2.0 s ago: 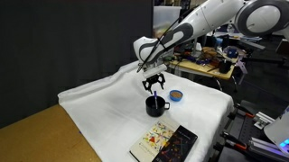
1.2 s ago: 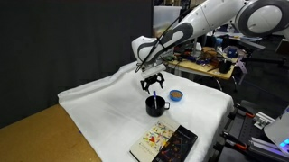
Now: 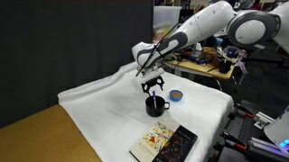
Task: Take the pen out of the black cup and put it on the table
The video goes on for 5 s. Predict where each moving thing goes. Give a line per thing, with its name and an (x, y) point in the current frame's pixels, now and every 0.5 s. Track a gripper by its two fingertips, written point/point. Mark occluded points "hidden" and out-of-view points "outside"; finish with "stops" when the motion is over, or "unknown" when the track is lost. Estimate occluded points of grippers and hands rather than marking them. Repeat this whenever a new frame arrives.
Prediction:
gripper: (162, 90)/(151, 96) (162, 90)/(151, 96) (160, 89)/(149, 94) (162, 88)/(150, 93) (162, 90)/(151, 96) (162, 90)/(151, 96) (162, 90)/(151, 96) (162, 91)/(151, 96) (160, 92)/(153, 96) (157, 93)/(155, 94) (157, 93)/(154, 94)

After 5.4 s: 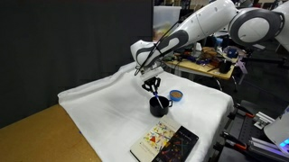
blue-capped pen: (159, 102) (155, 96) (151, 91) (151, 91) (151, 88) (152, 88) (158, 93) (160, 95) (161, 94) (163, 95) (167, 97)
gripper: (157, 93)/(154, 94) (152, 86)/(150, 87) (149, 80)/(146, 81) (149, 80)/(147, 81) (150, 77)/(147, 77) (151, 75)/(148, 76) (156, 80)/(153, 81) (158, 83)/(155, 83) (158, 81)/(156, 82) (160, 82)/(158, 82) (164, 84)/(162, 85)

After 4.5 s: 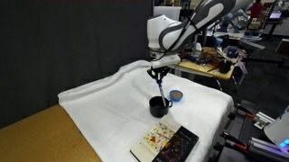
blue-capped pen: (163, 94) (167, 97) (169, 96) (170, 95) (173, 93) (175, 95) (179, 100) (182, 103) (182, 104) (183, 105) (183, 108)
gripper: (160, 82)/(158, 82) (164, 84)/(162, 85) (166, 85)/(163, 86) (168, 83)/(166, 83) (172, 81)/(169, 82) (174, 82)/(171, 83) (179, 87)/(176, 88) (182, 90)/(180, 90) (183, 90)/(181, 90) (185, 94)/(182, 94) (185, 98)/(183, 98)

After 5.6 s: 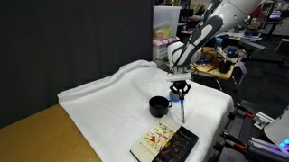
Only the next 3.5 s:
gripper: (183, 99)/(181, 99) (182, 100)/(180, 100) (183, 101)/(177, 102) (185, 99)/(173, 100) (183, 96)/(170, 97) stops

